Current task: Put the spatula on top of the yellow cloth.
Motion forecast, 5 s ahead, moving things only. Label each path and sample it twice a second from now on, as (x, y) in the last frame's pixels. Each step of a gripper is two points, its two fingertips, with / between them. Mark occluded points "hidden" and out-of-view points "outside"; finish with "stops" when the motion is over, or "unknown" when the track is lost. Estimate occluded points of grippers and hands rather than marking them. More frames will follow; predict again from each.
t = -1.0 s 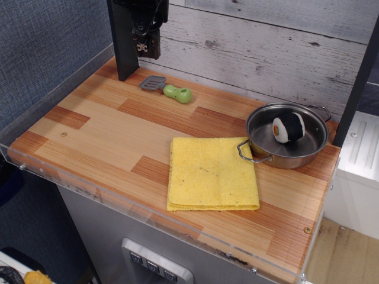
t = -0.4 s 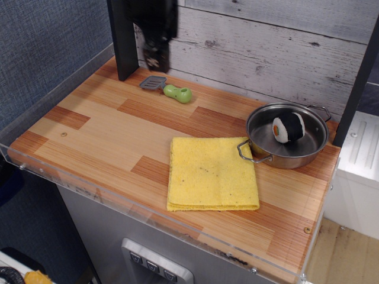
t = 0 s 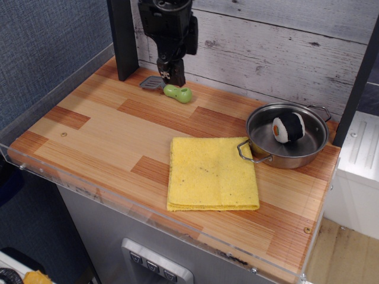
grey spatula with green handle: (168, 89) (168, 89) (168, 89) (168, 89) (168, 89) (167, 89) (166, 88) (173, 79) (172, 73) (184, 100) (197, 128)
black robot gripper: (179, 86)/(191, 54) (177, 93)/(192, 65) (190, 109)/(205, 83) (191, 113)/(205, 88) (187, 116)/(202, 91) (186, 110)/(197, 93) (185, 108)/(194, 95) (194, 100)/(203, 86) (193, 95)/(202, 80) (205, 127)/(215, 110) (216, 159)/(229, 140)

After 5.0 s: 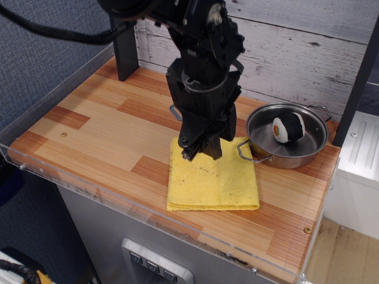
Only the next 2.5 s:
grey spatula with green handle: (197, 128) (189, 146) (179, 169) stops
black robot gripper: (216, 159)/(229, 140) (207, 179)/(220, 161) (200, 204)/(216, 180) (200, 199)/(226, 165) (208, 169)/(239, 134) (203, 153)/(236, 117)

